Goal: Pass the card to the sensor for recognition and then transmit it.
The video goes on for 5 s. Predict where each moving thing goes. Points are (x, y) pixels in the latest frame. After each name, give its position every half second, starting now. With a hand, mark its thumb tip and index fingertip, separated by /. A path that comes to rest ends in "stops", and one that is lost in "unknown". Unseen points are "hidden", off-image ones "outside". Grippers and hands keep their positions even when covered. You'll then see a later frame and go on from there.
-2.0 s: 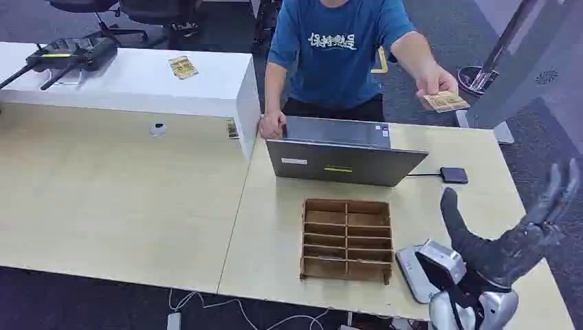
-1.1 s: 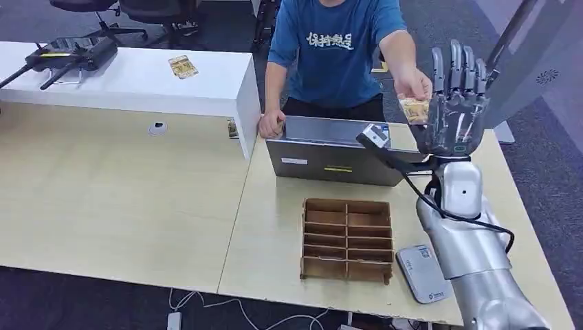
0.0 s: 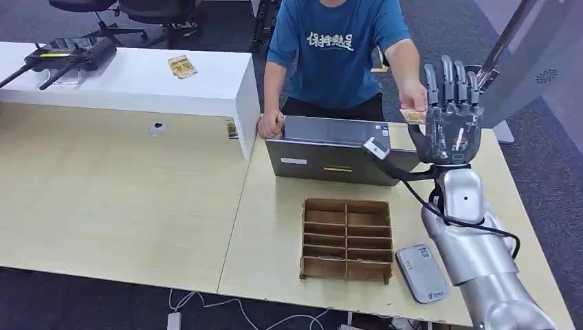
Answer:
gold card: (418, 116) (423, 108) hidden hidden (461, 129) (501, 164) (510, 195) (512, 209) (480, 234) (467, 249) (458, 262)
robot hand: (411, 123)/(428, 65) (418, 111)/(422, 100) (417, 110)/(420, 101) (418, 111)/(421, 102) (450, 120)/(457, 113) (501, 158)/(506, 151) (511, 187)/(515, 180) (514, 200)/(517, 194) (482, 225)/(484, 220) (469, 240)/(471, 235) (458, 254)/(460, 248)
human hand on the left: (282, 120)/(277, 134) (282, 120)/(277, 134) (282, 120)/(277, 134) (282, 121)/(275, 134) (282, 131)/(274, 141) stops
human hand on the right: (420, 109)/(425, 111) (415, 106)/(427, 106) (408, 138)/(415, 144) (404, 145)/(411, 151) stops

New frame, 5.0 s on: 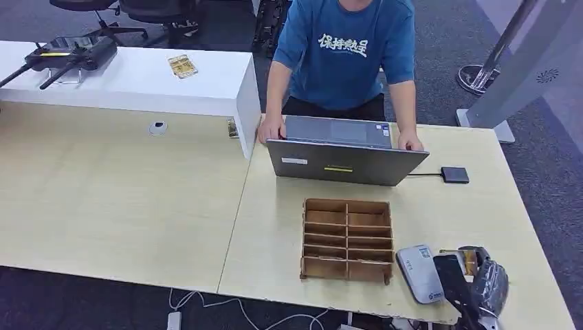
gold card: (458, 262) (451, 266) (445, 271) (420, 272) (401, 271) (397, 271) (399, 269) (390, 271) (407, 253) (431, 229) (455, 205)
grey card reader: (423, 273) (416, 276) (409, 279) (390, 280) (381, 282) stops
wooden compartment organizer: (347, 241) (347, 241) (347, 241) (328, 239) (320, 239) stops
robot hand: (458, 254)/(460, 248) (451, 258)/(452, 252) (445, 263)/(445, 256) (424, 263)/(423, 256) (405, 261)/(404, 255) (401, 261)/(400, 255) (402, 259)/(400, 252) (394, 259)/(392, 253) (410, 241)/(409, 235) (432, 218)/(433, 212) (455, 195)/(457, 189)

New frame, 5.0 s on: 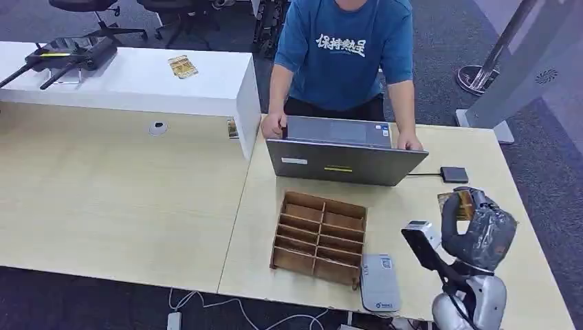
gold card: (455, 205) (492, 150) hidden hidden hidden (357, 63) (231, 72) stops
robot hand: (455, 195)/(457, 189) (486, 141)/(490, 134) (489, 107)/(494, 99) (474, 94)/(479, 86) (460, 91)/(468, 73) (450, 108)/(470, 51) (448, 123)/(476, 66) (457, 161)/(502, 111) (453, 205)/(494, 163) (437, 241)/(477, 201) (419, 274)/(461, 235)
human hand on the right: (400, 147)/(411, 153) (420, 115)/(436, 114) (455, 99)/(470, 94) (466, 96)/(479, 88) (444, 89)/(451, 76) (364, 71)/(354, 46) (269, 83)/(269, 70) (377, 136)/(386, 139) (399, 147)/(410, 153) stops

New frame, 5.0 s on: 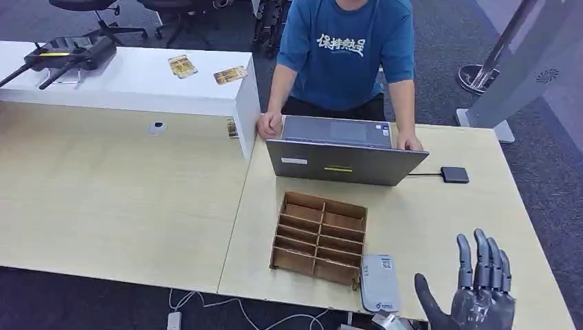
robot hand: (419, 274)/(461, 235) (379, 293)/(412, 248) (342, 309)/(367, 257) (335, 307)/(358, 255) (329, 307)/(350, 255) (313, 294)/(325, 243) (313, 286)/(320, 236) (320, 284)/(324, 235) (322, 286)/(326, 235) (324, 285)/(330, 234) (327, 283)/(333, 233)

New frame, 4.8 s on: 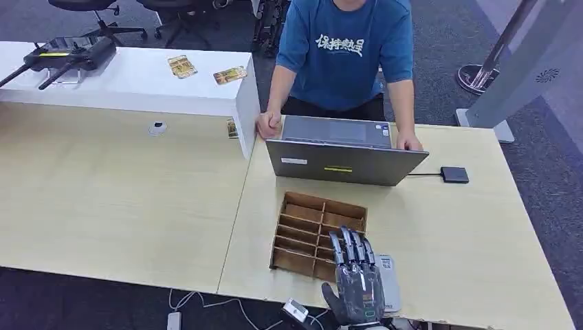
robot hand: (325, 284)/(332, 233) (330, 282)/(334, 232) (331, 284)/(335, 233) (333, 285)/(340, 235) (335, 288)/(342, 239) (336, 288)/(343, 239) (336, 288)/(345, 238) (337, 285)/(345, 241) (339, 281)/(344, 250) (340, 276)/(343, 258) (342, 271)/(343, 261)

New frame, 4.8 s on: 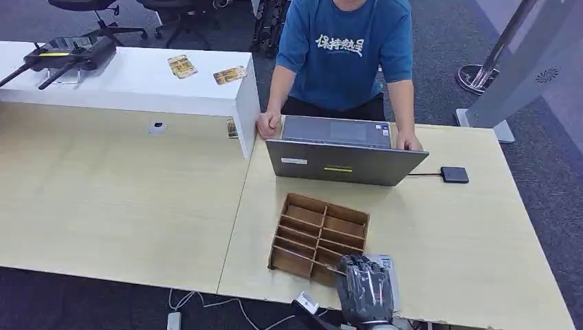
gold card: (341, 273) (341, 266) (342, 259) (359, 244) (408, 215) (430, 162) (447, 112) (448, 87) (423, 72) (330, 61) (232, 67)
robot hand: (342, 273)/(343, 263) (342, 268)/(343, 258) (342, 263)/(344, 253) (358, 248)/(360, 241) (404, 218)/(408, 211) (429, 167)/(432, 161) (448, 117)/(452, 111) (448, 92)/(452, 84) (435, 93)/(455, 64) (423, 108)/(472, 50) (420, 118)/(479, 61)
human hand on the right: (399, 147)/(410, 153) (399, 147)/(410, 153) (399, 147)/(410, 153) (399, 147)/(410, 153) (399, 147)/(410, 153) (411, 118)/(427, 123) (431, 98)/(455, 101) (444, 87)/(467, 83) (430, 73)/(437, 63) (342, 64)/(333, 55) (248, 69)/(243, 61)

